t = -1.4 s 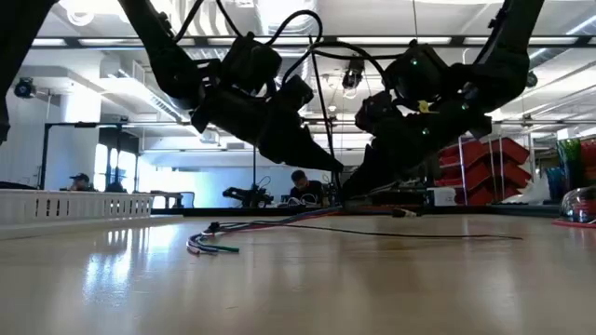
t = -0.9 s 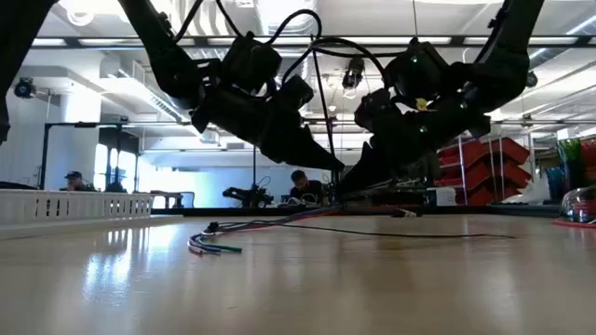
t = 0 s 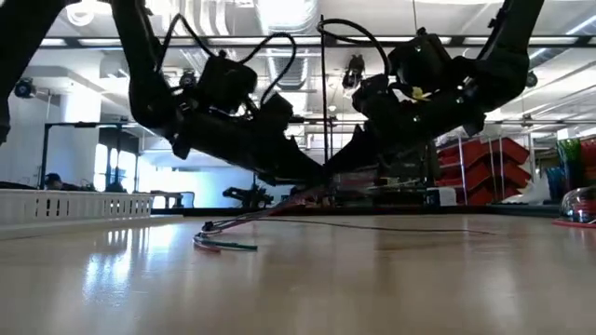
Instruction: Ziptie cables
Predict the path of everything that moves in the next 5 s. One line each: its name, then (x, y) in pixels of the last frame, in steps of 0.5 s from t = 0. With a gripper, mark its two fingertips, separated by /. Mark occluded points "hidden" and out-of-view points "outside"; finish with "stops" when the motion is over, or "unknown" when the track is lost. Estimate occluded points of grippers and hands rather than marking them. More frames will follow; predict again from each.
multicolored wire bundle: (291, 202) (290, 207) (289, 212) (289, 217) (289, 220) (290, 220) (285, 216) (280, 207) (284, 203) stops
black zip tie: (348, 226) (346, 227) (343, 229) (341, 230) (335, 230) (334, 230) (327, 229) (328, 230) (345, 232) stops
black zip tie: (324, 104) (327, 109) (330, 113) (333, 117) (332, 112) (340, 115) (335, 110) (328, 93) (335, 85) (333, 84) (330, 86)
left gripper: (326, 181)/(326, 173) (328, 188)/(328, 181) (330, 196)/(330, 189) (332, 204)/(332, 196) (329, 210)/(330, 204) (327, 212)/(328, 206) (329, 207)/(330, 201) (336, 187)/(338, 182) (346, 172)/(347, 168) stops
right gripper: (325, 171)/(323, 167) (325, 169)/(323, 165) (325, 167)/(323, 163) (325, 166)/(322, 162) (324, 187)/(322, 182) (325, 186)/(323, 181) (329, 171)/(326, 166) (326, 152)/(323, 147) (324, 147)/(321, 141) (327, 146)/(324, 140) (327, 140)/(323, 134)

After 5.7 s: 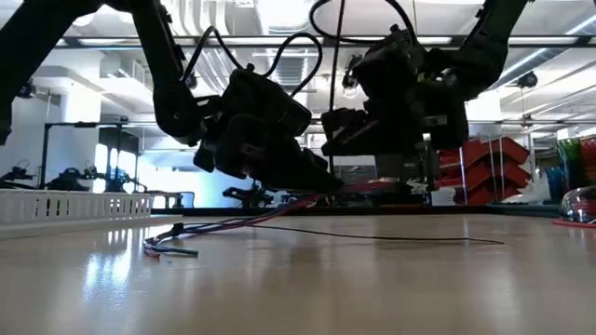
multicolored wire bundle: (284, 209) (284, 209) (284, 208) (284, 208) (282, 184) (277, 128) (277, 124) (301, 136) (318, 144) (331, 154) (347, 149)
black zip tie: (340, 234) (340, 234) (344, 234) (343, 234) (359, 223) (368, 147) (368, 142) (333, 166) (339, 175) (368, 186) (386, 160)
black zip tie: (332, 93) (331, 93) (320, 93) (334, 93) (327, 71) (302, 20) (296, 19) (299, 77) (276, 148) (257, 181) (300, 163)
white slotted cable duct: (73, 207) (73, 207) (73, 207) (73, 207) (73, 207) (73, 207) (73, 207) (73, 207) (73, 207) (73, 207) (88, 203)
flat white duct cover: (88, 227) (88, 227) (88, 227) (88, 227) (88, 227) (88, 227) (88, 227) (88, 227) (88, 227) (88, 227) (104, 227)
left gripper: (342, 186)/(343, 182) (343, 186)/(344, 182) (346, 182)/(346, 179) (341, 183)/(342, 180) (338, 150)/(339, 147) (319, 71)/(319, 66) (318, 65)/(318, 60) (268, 105)/(266, 101) (179, 162)/(168, 158) (124, 208)/(118, 204) (149, 219)/(145, 216)
right gripper: (324, 154)/(321, 148) (325, 156)/(322, 150) (324, 154)/(321, 149) (330, 128)/(327, 122) (372, 118)/(359, 114) (361, 58)/(358, 46) (355, 49)/(352, 42) (357, 51)/(354, 46) (359, 59)/(356, 54) (366, 75)/(363, 71) (392, 47)/(389, 42)

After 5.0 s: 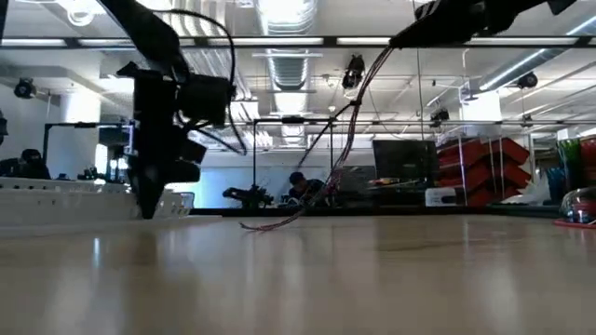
multicolored wire bundle: (347, 149) (371, 140) (470, 127) (549, 116) hidden (396, 102) (325, 73) (268, 49) (255, 43) (257, 51) (266, 72)
black zip tie: (386, 160) (402, 156) (474, 117) (534, 92) (548, 106) (504, 128) (389, 140) (345, 103) (360, 70) (357, 87) (316, 111)
black zip tie: (300, 163) (384, 158) (455, 130) (512, 107) hidden hidden (294, 9) (290, 7) (292, 7) (323, 37) (334, 101)
white slotted cable duct: (88, 203) (163, 167) (275, 138) (369, 119) (376, 154) (349, 197) (346, 209) stops
flat white duct cover: (104, 227) (140, 231) (137, 240) (128, 247) (90, 242) (74, 237) stops
left gripper: (149, 219)/(145, 216) (297, 139)/(298, 133) (403, 95)/(405, 89) (495, 69)/(499, 63) (511, 123)/(515, 117) (422, 148)/(434, 142) (294, 115)/(312, 111) (234, 111)/(248, 105) (241, 126)/(249, 116) (269, 129)/(274, 115) (240, 130)/(245, 122)
right gripper: (392, 47)/(389, 42) (421, 28)/(418, 23) outside outside outside outside outside outside outside outside outside

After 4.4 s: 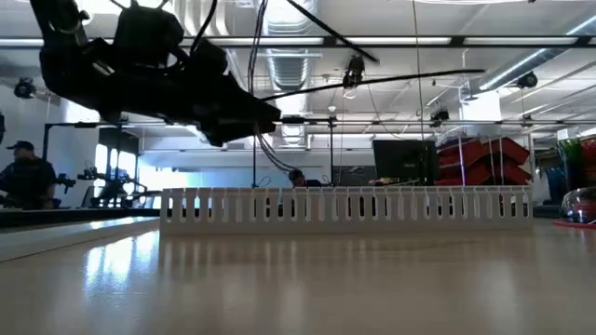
multicolored wire bundle: (255, 47) (264, 68) (273, 90) (264, 46) (273, 88) (284, 152) (286, 190) (289, 203) stops
black zip tie: (365, 82) (324, 106) (283, 130) (210, 75) (201, 116) (192, 181) (161, 215) (168, 220) (168, 219) (171, 219) (174, 218)
black zip tie: (321, 24) (332, 88) (342, 153) (337, 149) (407, 175) (470, 211) (453, 201) (417, 145) (414, 145) (404, 137) (394, 129)
left gripper: (275, 128)/(280, 114) (245, 130)/(251, 120) (216, 132)/(221, 127) (181, 73)/(191, 66) (160, 110)/(169, 104) (142, 174)/(147, 170) (136, 210)/(141, 207) (152, 207)/(152, 202) (150, 188)/(130, 172) (174, 188)/(163, 178) (197, 189)/(196, 183)
right gripper: outside outside (370, 45)/(365, 41) (379, 24)/(375, 20) (402, 77)/(398, 74) (426, 144)/(422, 141) (444, 180)/(440, 177) (448, 183)/(443, 181) (416, 143)/(411, 139) (412, 147)/(406, 142) (409, 151)/(402, 145)

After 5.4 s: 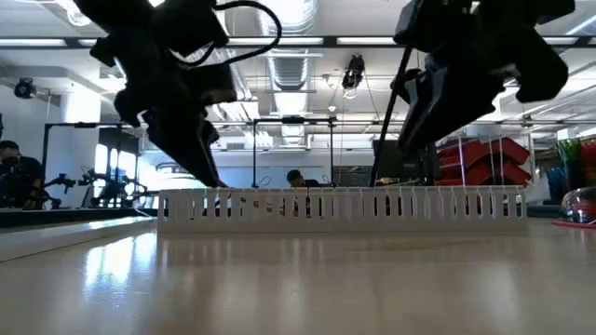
black zip tie: (386, 123) (376, 118) (372, 113) (374, 108) (373, 170) (369, 222) (396, 233) (405, 209) (390, 169) (375, 129) (378, 123)
white slotted cable duct: (343, 209) (343, 209) (343, 209) (343, 209) (343, 209) (343, 209) (335, 209) (331, 208) stops
left gripper: (216, 189)/(223, 187) (255, 163)/(259, 158) (273, 159)/(277, 154) (278, 170)/(282, 164) (278, 172)/(283, 167) (280, 171)/(284, 165) (291, 156)/(295, 150) (300, 146)/(302, 139) stops
right gripper: (406, 154)/(399, 148) (379, 158)/(372, 151) (373, 164)/(366, 158) (380, 170)/(374, 166) (376, 186)/(371, 182) (373, 200)/(368, 196) (378, 204)/(372, 200) (380, 193)/(373, 187) (376, 180)/(368, 173) (372, 166)/(364, 159) (375, 162)/(359, 151)

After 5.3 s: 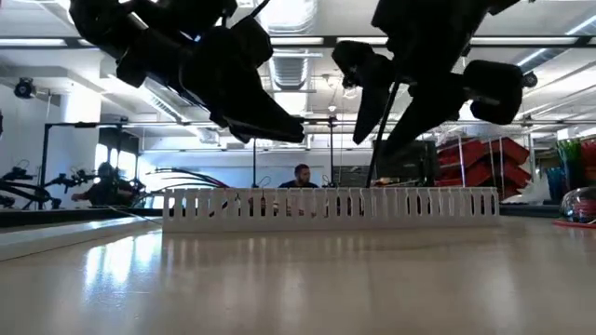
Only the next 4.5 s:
black zip tie: (168, 219) (168, 219) (168, 219) (168, 219) (168, 219) (168, 219) (168, 219) (172, 219) (177, 219) (182, 220)
black zip tie: (384, 126) (381, 128) (381, 128) (380, 128) (381, 128) (390, 143) (395, 153) stops
left gripper: (301, 142)/(304, 136) (301, 142)/(304, 136) (301, 142)/(304, 136) (301, 142)/(304, 136) (301, 142)/(304, 136) (301, 140)/(304, 133) (301, 140)/(304, 134) (313, 167)/(316, 160) (327, 196)/(331, 190) (339, 222)/(344, 217)
right gripper: (382, 159)/(357, 143) (393, 167)/(364, 159) (386, 162)/(366, 156) (380, 157)/(368, 154) (375, 154)/(369, 153) (387, 166)/(381, 164) (390, 176)/(384, 175) (389, 178)/(384, 177) stops

